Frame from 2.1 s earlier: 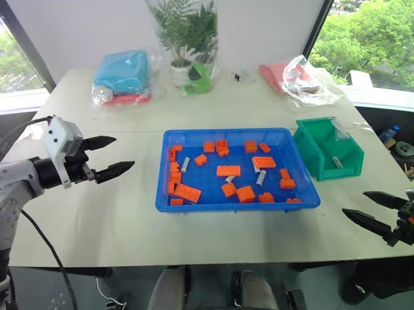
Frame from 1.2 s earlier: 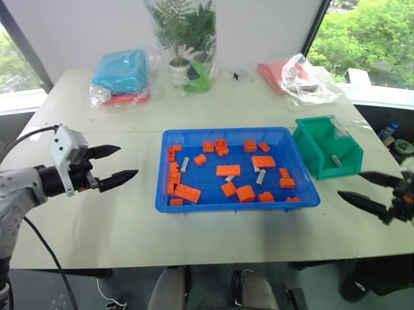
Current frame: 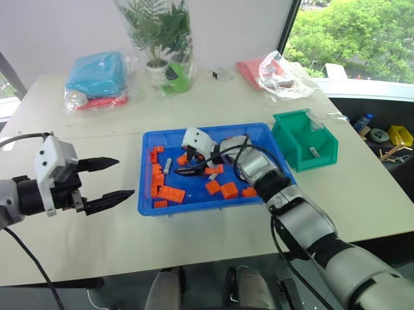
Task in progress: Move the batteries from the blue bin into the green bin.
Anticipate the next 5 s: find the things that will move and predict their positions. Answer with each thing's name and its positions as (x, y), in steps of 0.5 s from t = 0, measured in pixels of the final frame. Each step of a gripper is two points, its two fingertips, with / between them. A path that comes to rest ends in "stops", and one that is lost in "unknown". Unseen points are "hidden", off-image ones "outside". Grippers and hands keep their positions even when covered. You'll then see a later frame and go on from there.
gray battery: (168, 166) (167, 166) (167, 166) (167, 166) (178, 150) (243, 126) (316, 134) (313, 146) hidden hidden hidden
left gripper: (120, 161)/(135, 191) (119, 156)/(135, 185) (120, 150)/(136, 180) (122, 150)/(138, 178) (131, 147)/(147, 176) (156, 144)/(169, 173) (176, 143)/(188, 172) (176, 143)/(189, 172) (174, 146)/(187, 176) (171, 145)/(185, 175) (169, 144)/(183, 173)
right gripper: (182, 149)/(174, 171) (180, 154)/(171, 175) (175, 158)/(167, 177) (172, 159)/(164, 175) (180, 145)/(173, 157) (245, 124)/(238, 132) (324, 121)/(309, 128) (293, 126)/(273, 142) (221, 153)/(214, 176) (213, 158)/(209, 177) (214, 160)/(212, 174)

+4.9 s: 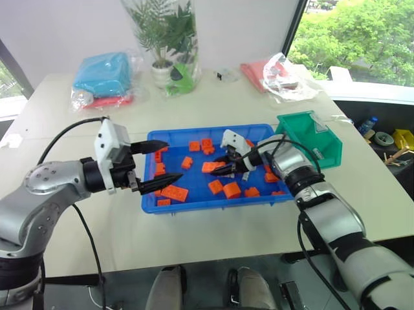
gray battery: (218, 175) (219, 176) (220, 178) (230, 165) (243, 143) (283, 128) (316, 155) (316, 156) hidden hidden (310, 152)
gray battery: hidden hidden (236, 162) (240, 162) (243, 163) stops
long orange brick: (213, 167) (195, 166) (176, 165) (176, 165) (179, 165) stops
long orange brick: hidden hidden (244, 158) (248, 159) (251, 159) (255, 160) (255, 160) (255, 159) (252, 158) stops
left gripper: (168, 144)/(183, 174) (170, 143)/(185, 172) (172, 141)/(187, 171) (176, 141)/(190, 171) (180, 144)/(193, 175) (186, 146)/(198, 179) (190, 143)/(201, 174) (189, 142)/(201, 173) (184, 141)/(197, 172) stops
right gripper: (213, 160)/(210, 173) (219, 159)/(217, 177) (226, 158)/(223, 181) (235, 150)/(231, 169) (247, 138)/(244, 147) (290, 121)/(281, 128) (308, 124)/(288, 140) (260, 133)/(254, 157) (258, 146)/(258, 172) (259, 155)/(252, 176) (257, 161)/(245, 177)

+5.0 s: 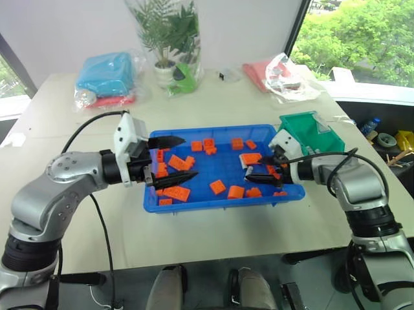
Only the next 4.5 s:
gray battery: (248, 173) (248, 173) (248, 174) (280, 135) (309, 155) hidden (312, 156) stops
gray battery: (243, 162) (243, 162) (243, 162) (243, 162) (241, 161) (243, 161) (243, 161) (241, 162) (232, 158) (304, 131)
right gripper: (257, 161)/(245, 177) (254, 166)/(243, 183) (248, 167)/(240, 180) (281, 129)/(270, 140) (322, 123)/(298, 138) (255, 142)/(242, 157) (253, 169)/(235, 175) (246, 162)/(228, 168) (237, 163)/(232, 166) (310, 128)/(305, 130)

